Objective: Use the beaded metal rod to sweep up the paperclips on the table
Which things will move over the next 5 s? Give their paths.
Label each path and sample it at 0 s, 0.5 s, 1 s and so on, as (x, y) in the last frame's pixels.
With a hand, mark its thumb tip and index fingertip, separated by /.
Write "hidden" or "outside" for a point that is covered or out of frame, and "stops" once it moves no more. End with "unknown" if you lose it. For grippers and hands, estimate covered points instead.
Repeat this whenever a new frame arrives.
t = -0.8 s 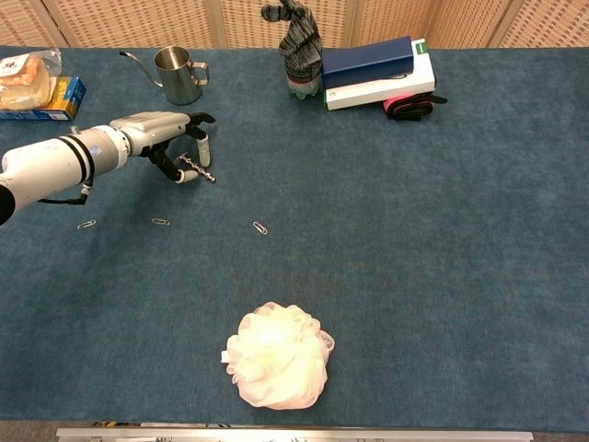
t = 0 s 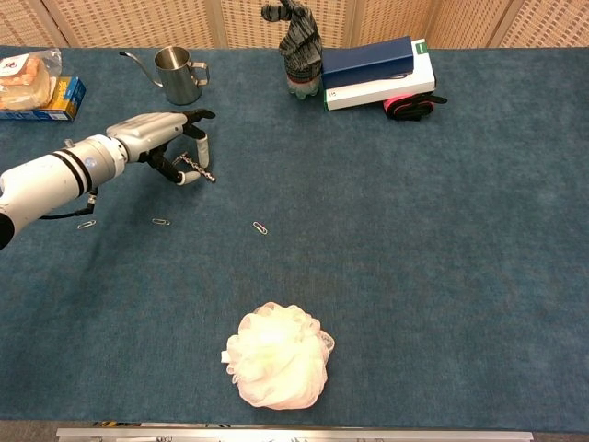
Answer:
beaded metal rod: (199, 168) (199, 168) (199, 168) (199, 168) (199, 168) (199, 168) (194, 166) (180, 168) (163, 184) (156, 210) (164, 223)
silver paperclip: (179, 158) (179, 158) (179, 158) (179, 158) (179, 158) (179, 158) (176, 160) (163, 165) (147, 183) (141, 210) (149, 223)
five-fingered robot hand: (199, 175)/(205, 165) (201, 175)/(208, 165) (201, 177)/(207, 167) (202, 178)/(207, 169) (201, 177)/(206, 169) (201, 175)/(205, 169) (197, 172)/(201, 167) (184, 174)/(188, 168) (166, 189)/(171, 182) (159, 216)/(165, 208) (167, 228)/(172, 221)

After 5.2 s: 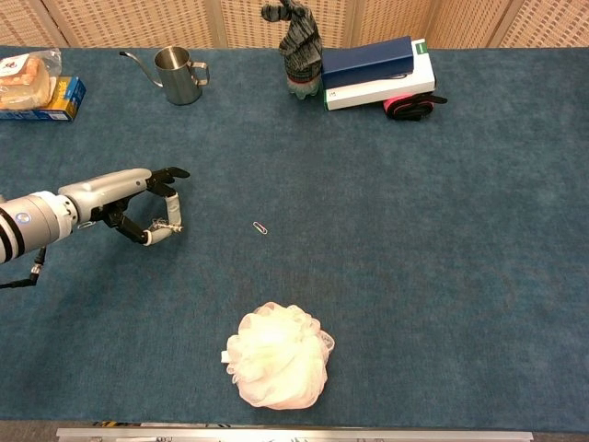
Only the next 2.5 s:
beaded metal rod: (168, 226) (168, 226) (159, 212) (103, 192) (64, 198) (57, 201)
silver paperclip: (161, 222) (160, 222) (151, 209) (95, 191) (49, 191) (41, 192)
silver paperclip: (153, 226) (153, 226) (145, 213) (88, 194) (40, 198) (31, 200)
five-fingered robot hand: (170, 231)/(176, 224) (170, 230)/(175, 224) (161, 216)/(166, 209) (106, 196)/(110, 188) (41, 183)/(57, 144) outside

